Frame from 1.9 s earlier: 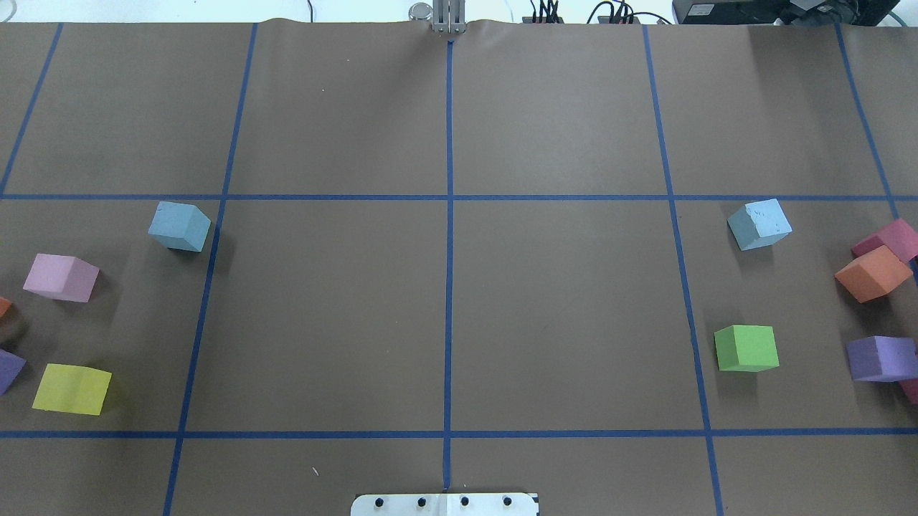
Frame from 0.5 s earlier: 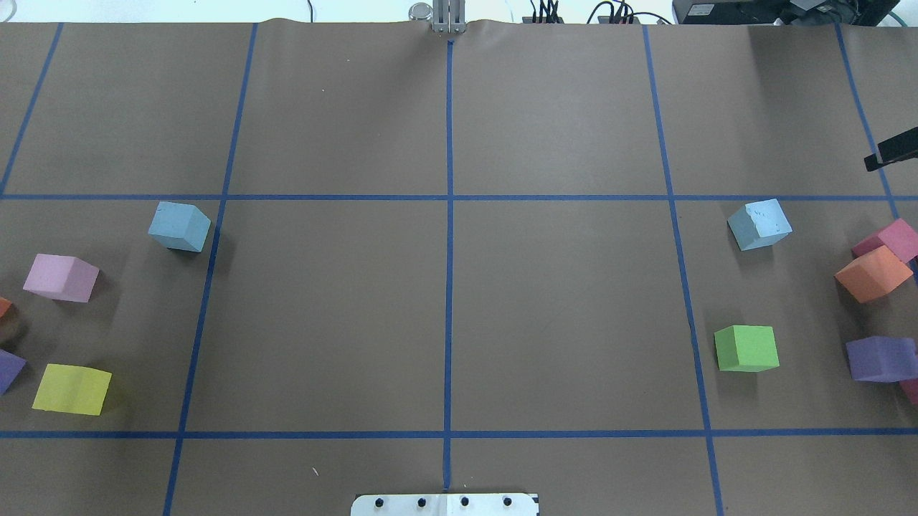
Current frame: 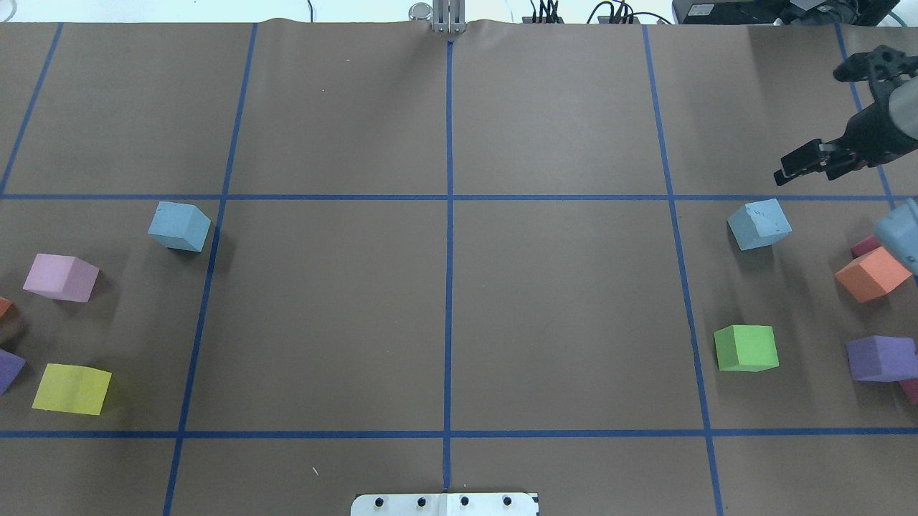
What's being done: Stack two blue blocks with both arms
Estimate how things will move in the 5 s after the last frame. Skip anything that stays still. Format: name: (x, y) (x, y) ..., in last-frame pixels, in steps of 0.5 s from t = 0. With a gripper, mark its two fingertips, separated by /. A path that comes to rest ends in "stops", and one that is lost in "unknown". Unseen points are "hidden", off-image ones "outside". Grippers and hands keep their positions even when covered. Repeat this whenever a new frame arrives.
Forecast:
light blue block: (759, 225) (759, 225) (759, 225) (759, 225) (759, 225) (755, 228) (721, 209) (682, 188) (609, 227) (539, 266) (506, 289)
robot's left gripper: outside outside outside outside outside outside outside outside (35, 122)/(97, 116) (107, 154)/(166, 146) (135, 176)/(193, 169)
robot's right gripper: (767, 187)/(815, 181) (746, 201)/(793, 192) (738, 208)/(784, 196) (743, 215)/(789, 202) (739, 220)/(782, 208) (737, 224)/(765, 216) (710, 206)/(736, 199) (655, 183)/(683, 178) (575, 219)/(604, 217) (525, 256)/(555, 257) (481, 289)/(512, 292)

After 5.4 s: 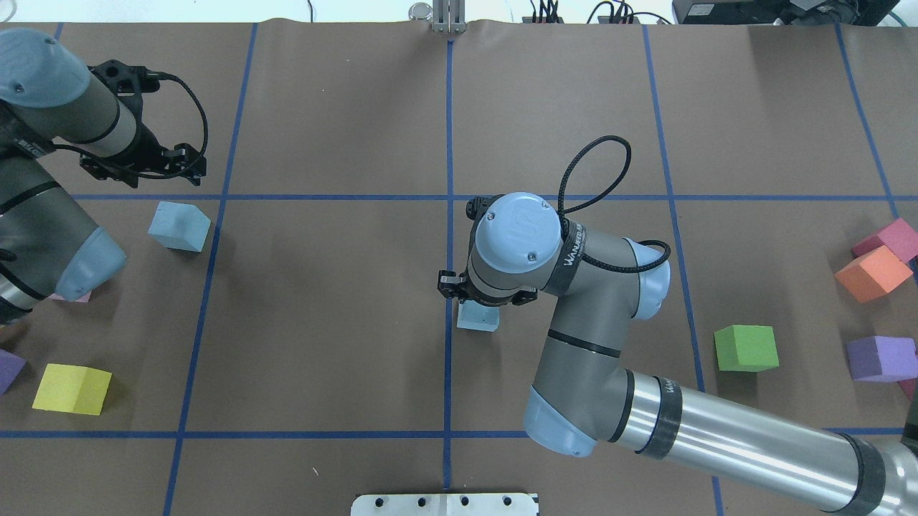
light blue block: (479, 307) (468, 310) (455, 310) stops
light blue block: (179, 226) (179, 226) (179, 226) (179, 226) (179, 226) (179, 226) (181, 226) (216, 216) (296, 219) (388, 267) (428, 285)
robot's left gripper: (137, 180)/(194, 180) (137, 181)/(193, 187) (137, 181)/(194, 188) (138, 183)/(194, 190) (139, 203)/(192, 213) (153, 220)/(205, 230) (159, 225)/(204, 233) (205, 215)/(238, 221) (282, 214)/(320, 215) (373, 273)/(411, 271) (420, 293)/(457, 291)
robot's right gripper: (466, 298)/(496, 301) (455, 303)/(484, 306) (443, 301)/(473, 304) (435, 291)/(489, 295) (447, 260)/(503, 264) (454, 254)/(511, 257) (463, 244)/(520, 247) (529, 209)/(586, 210) (627, 168)/(682, 164) (679, 152)/(733, 146) (689, 149)/(743, 143)

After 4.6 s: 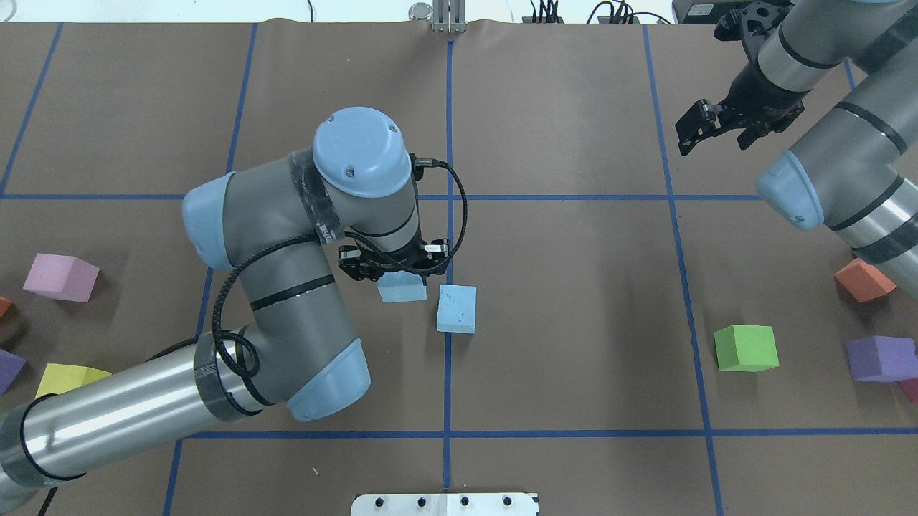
light blue block: (402, 277) (433, 287) (442, 291) (448, 294) stops
robot's left gripper: (383, 280)/(421, 278) (423, 293)/(460, 292) (427, 293)/(463, 291) (434, 296)/(471, 295) (432, 301)/(471, 300) (430, 295)/(479, 294) (398, 235)/(461, 235) (196, 105)/(260, 113) outside/(9, 57) outside outside
robot's right gripper: (683, 151)/(737, 145) (690, 149)/(744, 143) (690, 149)/(744, 143) (690, 150)/(744, 143) (689, 149)/(743, 143) (689, 149)/(743, 143) (689, 149)/(742, 143) (705, 139)/(759, 134) (817, 87)/(870, 82) (896, 70)/outside (901, 75)/outside

